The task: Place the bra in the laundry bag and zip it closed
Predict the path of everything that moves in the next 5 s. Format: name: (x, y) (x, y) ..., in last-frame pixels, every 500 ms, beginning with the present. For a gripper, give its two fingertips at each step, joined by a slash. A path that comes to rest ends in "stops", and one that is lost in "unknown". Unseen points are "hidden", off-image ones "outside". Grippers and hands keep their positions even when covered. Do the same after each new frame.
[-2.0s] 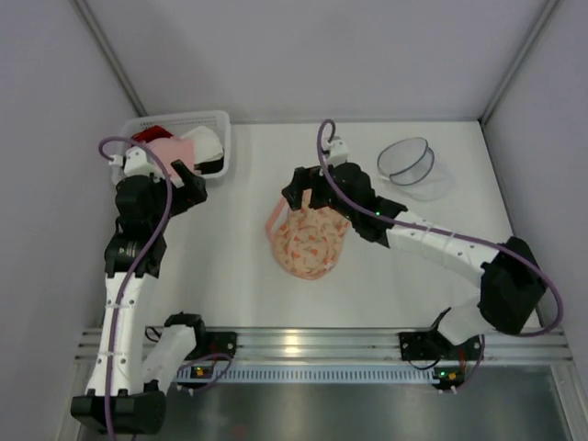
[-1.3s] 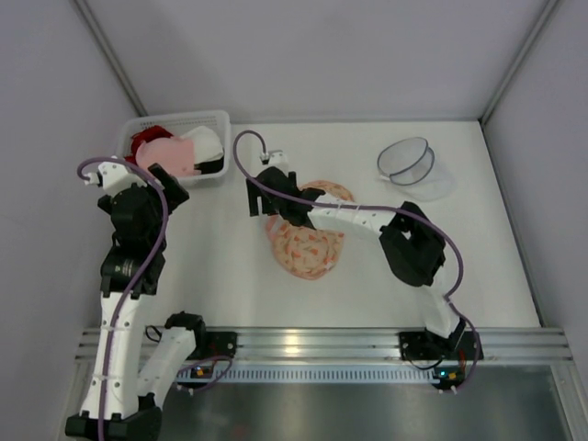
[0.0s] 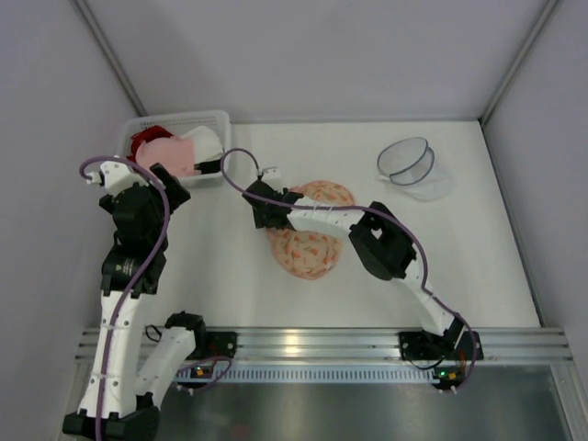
peach floral laundry bag: (311, 232) (312, 232) (298, 229) (304, 229) (328, 231) (332, 231) (331, 231) (319, 219) (318, 229) (316, 237) (313, 244)
robot's left gripper: (142, 198)/(174, 178) (142, 198)/(174, 178) (145, 198)/(177, 179) (157, 196)/(190, 180) (240, 190)/(270, 187) (293, 182)/(322, 189) (297, 191)/(316, 194) (264, 198)/(264, 198) (259, 207)/(259, 207) (283, 224)/(283, 224) (270, 213)/(270, 213)
robot's right gripper: (261, 221)/(277, 218) (274, 221)/(274, 221) (283, 184)/(283, 184) (361, 223)/(361, 223) (380, 234)/(380, 234) (383, 231)/(383, 231) (387, 232)/(387, 232) (411, 230)/(411, 230) (410, 236)/(415, 237) (357, 213)/(389, 206) (321, 207)/(346, 196)

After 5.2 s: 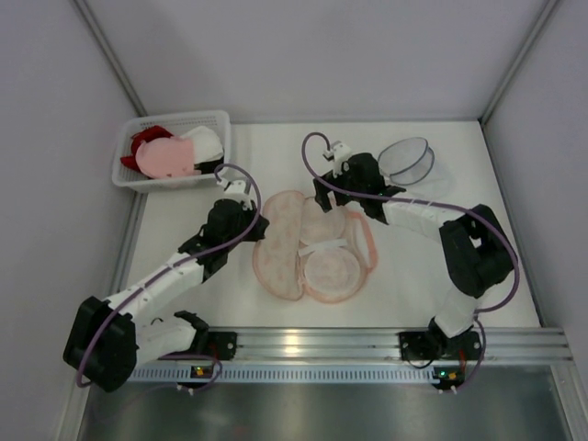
peach floral laundry bag: (312, 248) (315, 241) (318, 232) (321, 223) (334, 206) (337, 214) (338, 217) stops
robot's left gripper: (268, 222)/(268, 222) (275, 211)/(275, 211) (277, 211)/(277, 211) (281, 215)/(284, 215) (257, 168)/(284, 183) (292, 176)/(306, 188) (306, 170)/(318, 182) (311, 172)/(315, 175) (306, 167)/(312, 170) (304, 164)/(315, 171) (307, 161)/(319, 166)
robot's right gripper: (315, 199)/(337, 184) (311, 204)/(327, 189) (319, 213)/(328, 205) (343, 191)/(343, 191) (363, 171)/(364, 171) (351, 177)/(352, 176) (349, 182)/(349, 182) stops

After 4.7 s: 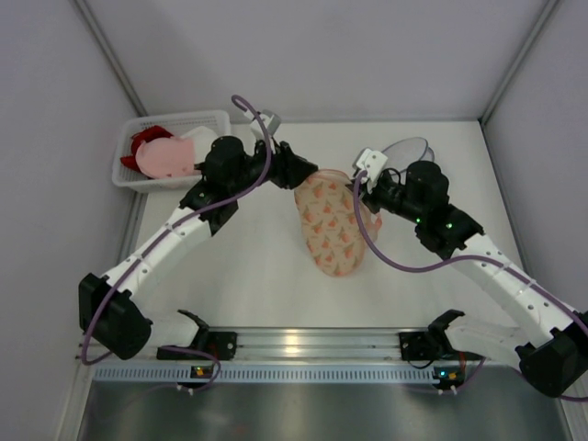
robot's left gripper: (308, 161)/(318, 167) (308, 162)/(319, 164) (311, 162)/(321, 162) (310, 164)/(322, 163) (313, 160)/(313, 160) (295, 154)/(303, 152) (310, 165)/(325, 162) (317, 165)/(324, 164) (316, 163)/(321, 162) (316, 166)/(322, 164) (319, 168)/(325, 167)

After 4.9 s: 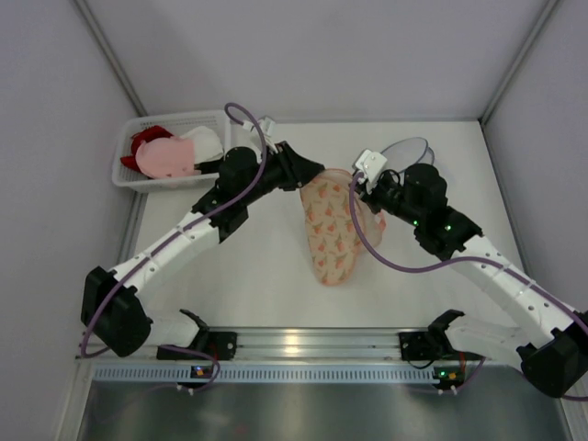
peach floral laundry bag: (340, 221) (340, 223) (335, 223) (329, 221) (328, 226) (332, 224) (346, 215) (356, 209) (356, 209) (338, 213) (329, 234)
robot's left gripper: (319, 167)/(324, 167) (321, 168)/(325, 168) (318, 164)/(318, 164) (293, 168)/(293, 168) (283, 172)/(283, 172) (256, 167)/(257, 167) (296, 178)/(316, 180) (326, 220)/(351, 237) (330, 233)/(345, 242) (307, 199)/(307, 199) (280, 241)/(280, 241)
robot's right gripper: (349, 184)/(350, 183) (350, 184)/(350, 184) (350, 184)/(350, 184) (346, 186)/(347, 186) (348, 189)/(348, 189) (364, 178)/(364, 178) (370, 160)/(371, 160) (370, 171)/(370, 171) (369, 172)/(369, 172) (377, 184)/(377, 184) (371, 205)/(372, 205)

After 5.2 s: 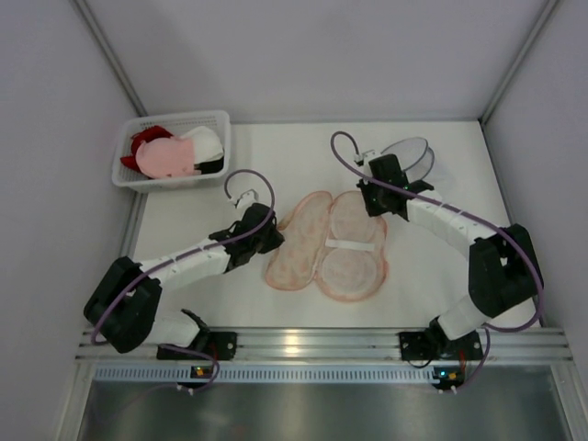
peach floral laundry bag: (329, 245) (329, 238) (330, 239) (332, 238) (331, 233) (331, 239) stops
robot's left gripper: (282, 238)/(282, 238) (279, 205)/(302, 198) (300, 176)/(325, 176) (309, 181)/(311, 182) (293, 178)/(293, 178) (273, 197)/(273, 197) (272, 202)/(277, 202) (233, 158)/(259, 152) (148, 158)/(173, 139) (128, 159)/(149, 138) (138, 169)/(157, 150)
robot's right gripper: (368, 208)/(368, 208) (356, 195)/(377, 185) (352, 191)/(365, 189) (350, 200)/(360, 198) (355, 207)/(358, 206) (356, 205)/(358, 205) (355, 204)/(358, 204) (343, 157)/(370, 152) (341, 190)/(368, 181) (340, 182)/(366, 173) (341, 183)/(368, 175)

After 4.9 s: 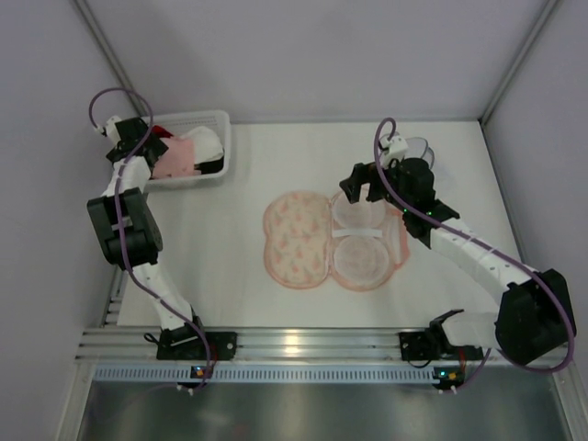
pink bra: (168, 158) (172, 157) (177, 140) (183, 124) (256, 95) (305, 107) (299, 128) (290, 145) (279, 157) (296, 157) (299, 193)
robot's left gripper: (137, 168)/(157, 149) (146, 155)/(150, 151) (150, 131)/(150, 131) (167, 76)/(167, 76) (256, 35)/(256, 35) (301, 51)/(301, 51) (295, 84)/(295, 84) (285, 97)/(285, 97) (283, 101)/(283, 101) (267, 119)/(267, 119) (274, 154)/(274, 154)
robot's right gripper: (341, 183)/(368, 174) (341, 183)/(368, 175) (340, 181)/(367, 173) (343, 181)/(371, 176) (376, 168)/(406, 172) (367, 179)/(393, 173) (341, 157)/(360, 138) (304, 146)/(324, 116) (297, 136)/(298, 136) (310, 154)/(310, 154) (319, 191)/(319, 191)

